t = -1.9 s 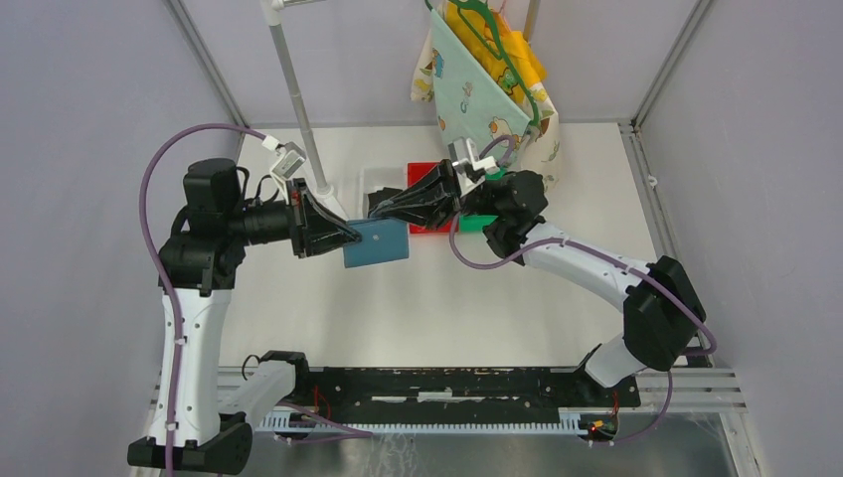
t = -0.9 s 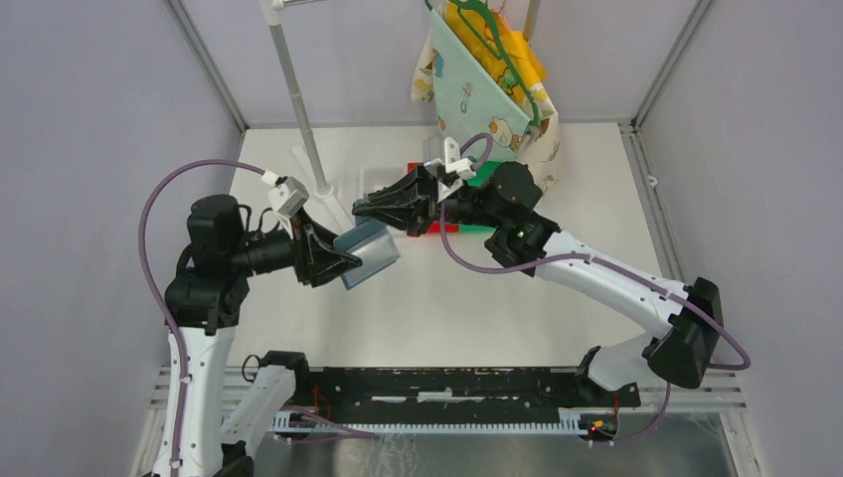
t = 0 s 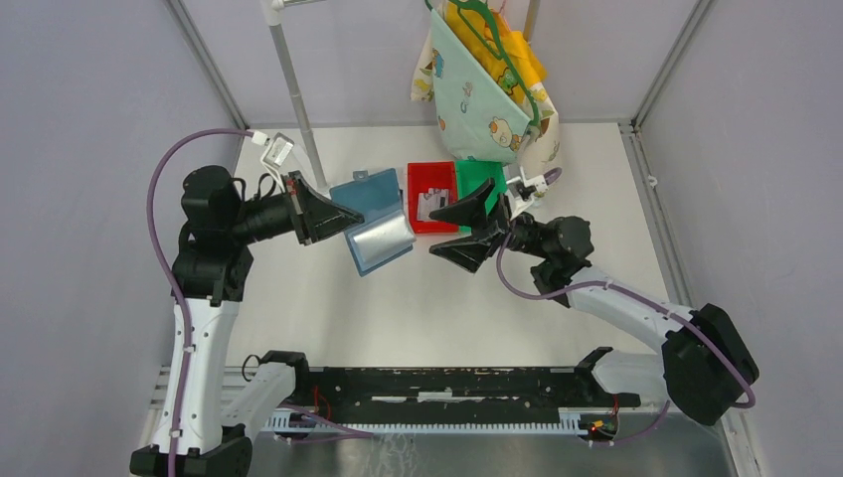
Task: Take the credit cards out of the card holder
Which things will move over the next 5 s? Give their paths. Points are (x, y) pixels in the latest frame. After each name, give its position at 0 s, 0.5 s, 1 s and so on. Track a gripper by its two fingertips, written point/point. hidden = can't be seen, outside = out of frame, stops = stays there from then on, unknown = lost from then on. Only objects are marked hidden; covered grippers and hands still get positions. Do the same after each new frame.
blue card holder: (371, 221) (373, 217) (373, 215) (370, 210) (369, 211) (370, 213) (373, 213) (370, 213) (361, 206) (355, 201) (354, 201)
robot's left gripper: (363, 216)/(363, 216) (363, 211)/(363, 211) (363, 209)/(363, 209) (362, 210)/(362, 210) (361, 213)/(361, 213) (361, 213)/(361, 213) (356, 216)/(364, 237) (344, 219)/(353, 245) (333, 207)/(341, 220) (339, 201)/(348, 212) (351, 209)/(352, 210)
robot's right gripper: (430, 245)/(430, 214) (428, 247)/(420, 224) (412, 241)/(409, 230) (400, 232)/(400, 229) (391, 225)/(390, 220) (386, 220)/(386, 218) (384, 212)/(384, 211) (391, 202)/(390, 201) (376, 202)/(376, 202) (368, 203)/(368, 203) (366, 215)/(365, 209)

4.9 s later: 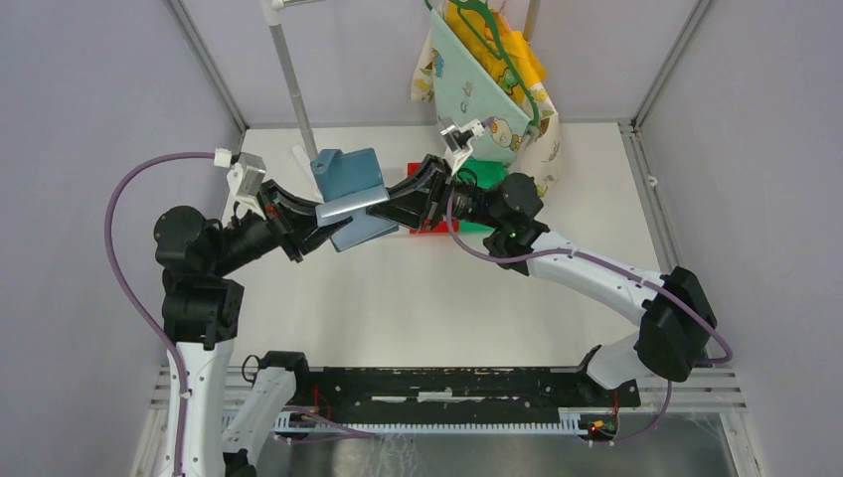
robot's left gripper: (350, 208)/(351, 210) (356, 211)/(356, 212) (348, 194)/(356, 204) (348, 190)/(348, 190) (350, 183)/(350, 183) (352, 186)/(352, 186) (354, 185)/(354, 185) (353, 185)/(353, 185) (356, 191)/(356, 191) (344, 210)/(358, 239) (342, 234)/(353, 259)
robot's right gripper: (366, 210)/(365, 206) (371, 235)/(370, 232) (369, 238)/(369, 237) (372, 244)/(369, 238) (394, 241)/(391, 236) (395, 242)/(394, 237) (393, 230)/(392, 226) (383, 216)/(383, 209) (374, 207)/(374, 207) (371, 194)/(371, 194) (371, 197)/(371, 197)

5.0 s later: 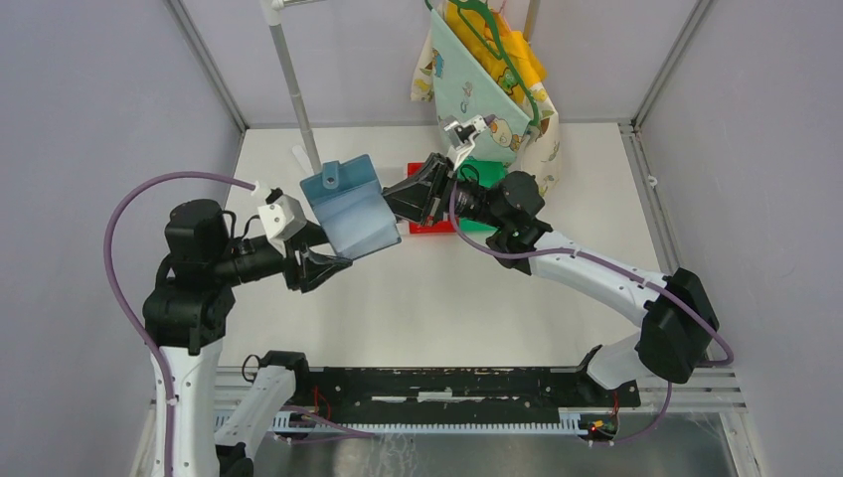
blue card holder: (350, 207) (349, 202) (351, 201) (358, 206) (358, 196) (357, 197) (354, 195) (342, 193) (365, 200) (373, 219) (358, 247)
robot's left gripper: (342, 235)/(352, 257) (343, 228)/(346, 232) (341, 212)/(350, 224) (347, 217)/(347, 217) (353, 200)/(353, 200) (353, 199)/(353, 199) (352, 197)/(352, 197) (349, 197)/(358, 210) (327, 218)/(356, 239) (330, 226)/(359, 248) (325, 229)/(356, 246)
robot's right gripper: (371, 198)/(371, 198) (370, 197)/(370, 197) (368, 202)/(368, 202) (372, 211)/(368, 200) (409, 242)/(398, 225) (401, 223)/(394, 211) (394, 210)/(390, 203) (377, 199)/(377, 199) (407, 206)/(407, 206) (410, 216)/(410, 216) (387, 241)/(387, 241)

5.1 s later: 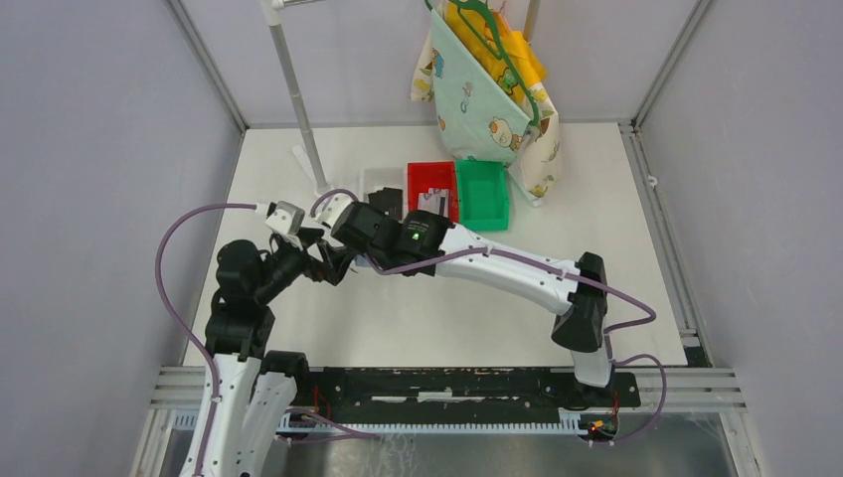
blue card holder: (356, 252) (341, 248) (332, 245) (326, 245) (330, 247) (333, 244) (332, 242) (332, 242) (339, 245) (346, 253) (350, 257)
robot's left gripper: (326, 230)/(357, 246) (328, 227)/(357, 244) (322, 227)/(354, 257) (311, 223)/(346, 251) (317, 222)/(351, 252) (320, 222)/(353, 249) (322, 223)/(350, 246) (306, 221)/(329, 234) (302, 222)/(326, 236) (317, 235)/(338, 253) (317, 239)/(337, 259)
robot's right gripper: (388, 242)/(388, 242) (372, 240)/(372, 240) (357, 232)/(357, 232) (337, 239)/(337, 239) (346, 243)/(346, 243) (347, 243)/(347, 243) (347, 241)/(347, 241) (352, 243)/(352, 243) (364, 246)/(364, 246) (370, 255)/(370, 255) (375, 254)/(375, 254)

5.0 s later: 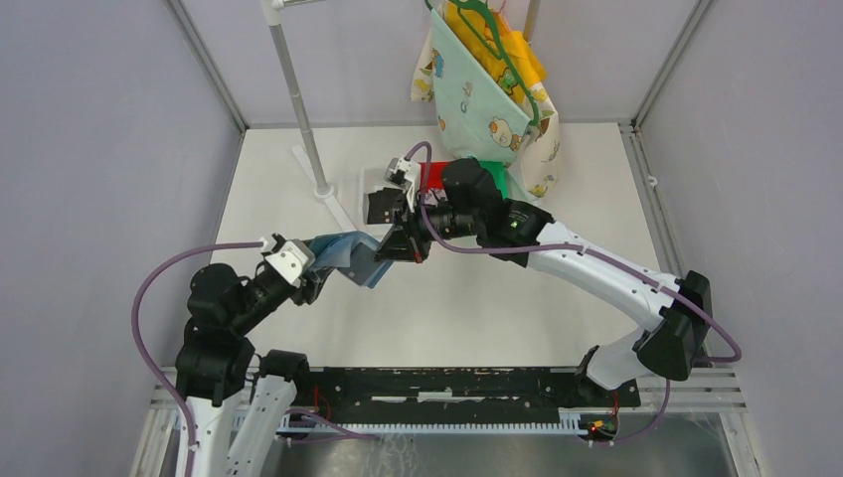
blue card holder: (350, 257) (354, 256) (370, 245) (378, 245) (380, 247) (379, 248) (378, 255) (377, 266) stops
robot's left gripper: (317, 239)/(337, 259) (332, 251)/(333, 252) (349, 245)/(349, 246) (356, 246)/(356, 247) (358, 249)/(358, 250) (358, 250)/(358, 250) (359, 256)/(359, 256) (358, 265)/(359, 266) (358, 268)/(358, 268) (355, 267)/(355, 267) (350, 235)/(358, 256)
robot's right gripper: (375, 254)/(375, 254) (378, 256)/(378, 256) (384, 273)/(384, 264) (409, 261)/(407, 250) (410, 259)/(407, 247) (406, 259)/(401, 239) (393, 258)/(395, 224) (385, 266)/(382, 223) (375, 268)/(370, 238) (370, 254)/(370, 254) (379, 261)/(379, 261)

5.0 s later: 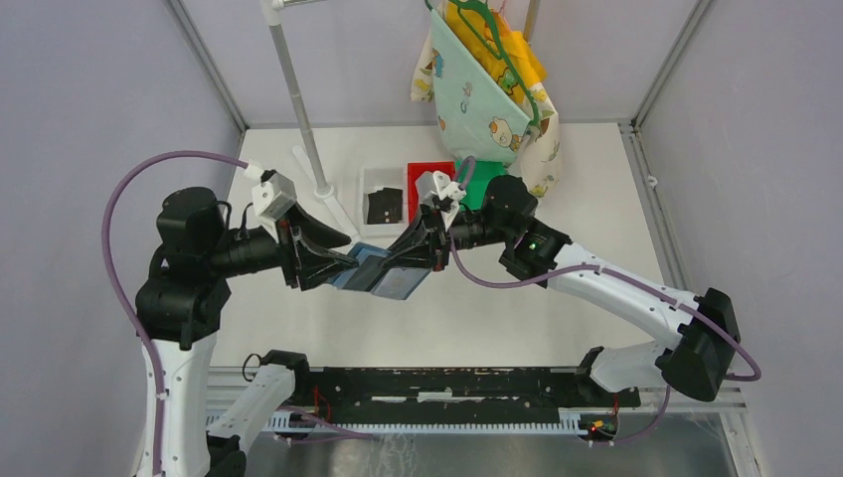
blue card holder: (379, 271) (379, 262) (379, 254) (382, 262) (382, 262) (383, 261) (376, 240) (373, 223) stops
robot's left gripper: (352, 237)/(359, 258) (351, 260)/(361, 292) (353, 260)/(359, 277) (360, 254)/(362, 262) (360, 254)/(361, 258) (364, 258)/(364, 259) (362, 233)/(362, 233) (364, 219)/(364, 219) stops
robot's right gripper: (380, 260)/(380, 260) (383, 249)/(383, 249) (382, 240)/(382, 240) (381, 250)/(381, 250) (382, 250)/(382, 250) (380, 251)/(380, 251) (400, 234)/(400, 209) (384, 241)/(383, 229) (383, 241)/(382, 232) (382, 236)/(379, 228) (373, 223)/(373, 223)

